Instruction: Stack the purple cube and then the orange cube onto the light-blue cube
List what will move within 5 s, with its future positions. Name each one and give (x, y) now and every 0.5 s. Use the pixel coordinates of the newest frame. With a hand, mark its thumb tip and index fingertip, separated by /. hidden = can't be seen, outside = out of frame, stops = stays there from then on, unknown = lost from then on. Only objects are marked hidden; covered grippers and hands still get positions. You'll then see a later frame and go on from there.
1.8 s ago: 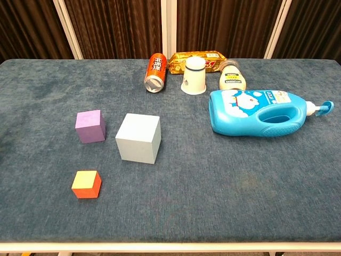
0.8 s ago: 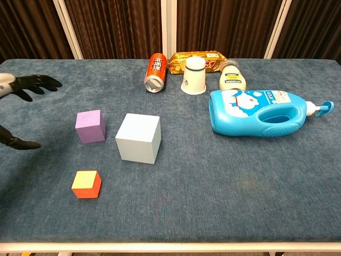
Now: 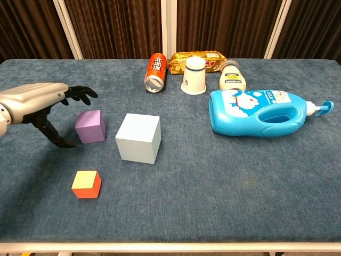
purple cube: (91, 126) (91, 126) (91, 126) (90, 120) (98, 96) (111, 79) (129, 99) (136, 111) (139, 116) (140, 117) (141, 117)
five-fingered robot hand: (74, 146)/(97, 97) (80, 142)/(99, 99) (87, 135)/(102, 99) (89, 124)/(99, 97) (95, 100)/(108, 71) (107, 83)/(124, 51) (126, 106)/(147, 73) (133, 119)/(155, 88) (135, 123)/(159, 93) (137, 124)/(159, 95) (135, 126)/(160, 94)

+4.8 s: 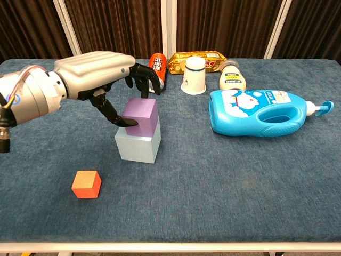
orange cube: (87, 185) (87, 185) (87, 185) (87, 185) (87, 185) (87, 185) (87, 185) (87, 185) (82, 179) (51, 133) (59, 89)
five-fingered robot hand: (137, 124)/(159, 94) (127, 126)/(155, 90) (95, 117)/(128, 70) (40, 146)/(70, 94) (69, 173)/(92, 117) (75, 188)/(95, 133) (80, 193)/(98, 140) (83, 195)/(99, 147) (81, 188)/(94, 145) (50, 140)/(64, 101) (57, 95)/(73, 56)

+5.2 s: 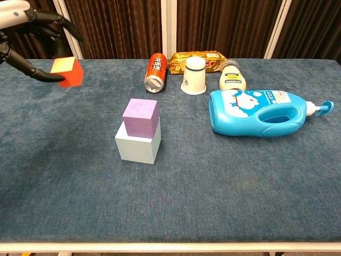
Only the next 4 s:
orange cube: (67, 72) (101, 81) (122, 86) (132, 95) (138, 98) (140, 98) stops
five-fingered robot hand: (64, 78)/(82, 39) (96, 87)/(118, 48) (118, 92)/(141, 54) (129, 101)/(152, 64) (134, 104)/(158, 68) (137, 104)/(160, 68) (136, 108)/(160, 70) (109, 105)/(136, 52) outside

